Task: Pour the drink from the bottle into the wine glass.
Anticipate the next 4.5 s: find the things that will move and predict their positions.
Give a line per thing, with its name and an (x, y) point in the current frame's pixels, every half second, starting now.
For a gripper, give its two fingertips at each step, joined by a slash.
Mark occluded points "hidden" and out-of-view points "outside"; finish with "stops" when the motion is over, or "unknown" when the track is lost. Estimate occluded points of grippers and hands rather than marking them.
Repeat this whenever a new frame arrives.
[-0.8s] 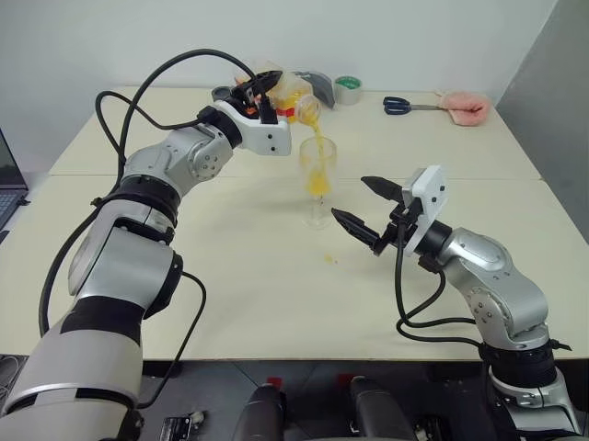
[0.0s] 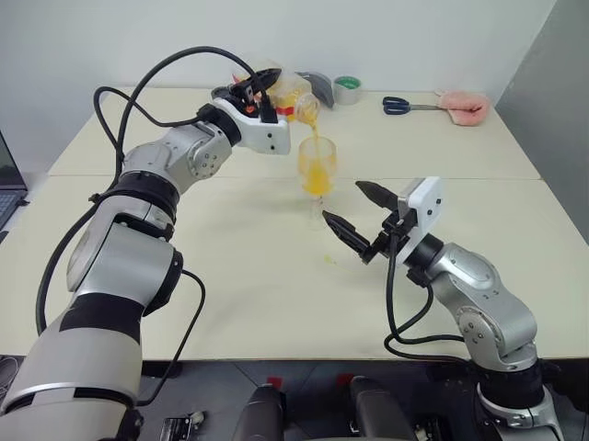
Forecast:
clear plastic bottle with red stripe: (277, 90) (276, 88) (276, 86) (277, 83) (277, 91) (267, 104) (219, 136) (179, 178) stops
left gripper: (282, 69)/(279, 112) (282, 67)/(279, 110) (283, 64)/(279, 108) (284, 60)/(280, 104) (282, 68)/(277, 110) (273, 85)/(261, 116) (234, 136)/(196, 131) (192, 180)/(155, 178) (192, 200)/(149, 196) (191, 221)/(144, 217)
right gripper: (322, 210)/(355, 182) (321, 212)/(353, 183) (318, 213)/(351, 184) (318, 210)/(352, 181) (319, 209)/(353, 180) (317, 213)/(350, 183) (302, 232)/(328, 194) (280, 237)/(305, 198) (302, 243)/(329, 211) (332, 232)/(365, 213)

